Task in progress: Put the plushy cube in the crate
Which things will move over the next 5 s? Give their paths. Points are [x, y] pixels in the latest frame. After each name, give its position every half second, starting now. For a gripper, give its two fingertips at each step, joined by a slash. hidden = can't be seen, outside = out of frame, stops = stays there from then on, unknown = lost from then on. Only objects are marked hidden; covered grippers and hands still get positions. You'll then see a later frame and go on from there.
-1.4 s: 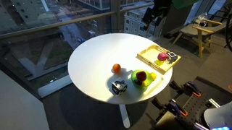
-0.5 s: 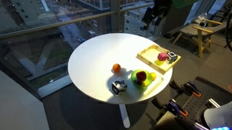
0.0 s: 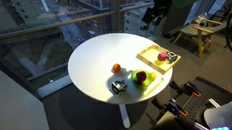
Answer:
gripper: [157, 26]/[146, 30] [157, 26]/[146, 30] [155, 26]/[144, 30] [151, 27]/[140, 31] [151, 32]/[140, 36] [149, 37]/[138, 41] [146, 42]/[136, 47] [146, 45]/[137, 52] [146, 46]/[137, 53] [146, 46]/[137, 53] [145, 50]/[137, 57]

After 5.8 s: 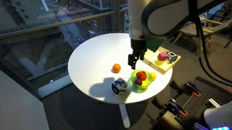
gripper: [142, 60]/[134, 68] [138, 65]/[131, 74] [137, 70]/[129, 79] [136, 73]/[127, 81] [132, 73]/[123, 80] [129, 75]/[121, 84] [128, 76]/[119, 84] [128, 76]/[119, 84] [128, 76]/[120, 84] stops

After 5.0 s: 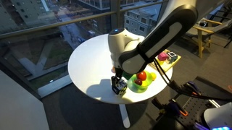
black and white plush cube: [120, 87] [120, 87] [120, 87] [120, 87] [120, 88] [120, 86] [121, 82] [121, 77] [124, 71] [130, 66] [137, 62]
gripper: [127, 77]/[118, 86] [126, 78]/[117, 86] [126, 79]/[118, 87] [127, 80]/[118, 88] [125, 83]/[120, 89] [124, 83]/[121, 86] [124, 79]/[123, 81] [124, 74]/[123, 75] [127, 69]/[125, 70] [133, 63]/[131, 64] [140, 60]/[139, 61]

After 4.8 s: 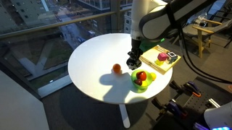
black and white plush cube: [134, 63] [141, 60] [145, 59] [146, 56] [146, 53] [146, 49] [150, 47] [154, 44] [158, 41] [160, 40] [161, 41]
gripper: [137, 61]/[136, 62] [145, 58]/[143, 59] [149, 57]/[148, 58] [149, 57]/[148, 58] [149, 56]/[147, 57] [150, 48]/[148, 48] [154, 42]/[152, 42] [158, 42]/[156, 42] [161, 40]/[159, 40] [163, 38]/[161, 38] [165, 39]/[163, 39]

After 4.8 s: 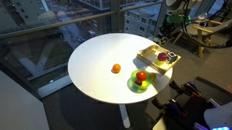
black and white plush cube: [161, 40] [161, 42] [161, 45] [161, 48] [160, 51] [159, 53] stops
gripper: [164, 38]/[163, 38] [164, 40]/[163, 40] [163, 44]/[162, 44] [163, 47]/[161, 47] [166, 46]/[158, 46] [164, 43]/[154, 44] [161, 41]/[151, 42] [160, 39]/[150, 40] [159, 37]/[149, 39] [158, 33]/[147, 36] [157, 31]/[146, 34]

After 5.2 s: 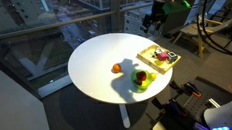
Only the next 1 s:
gripper: [157, 31]/[146, 33] [160, 30]/[149, 33] [161, 29]/[150, 32]

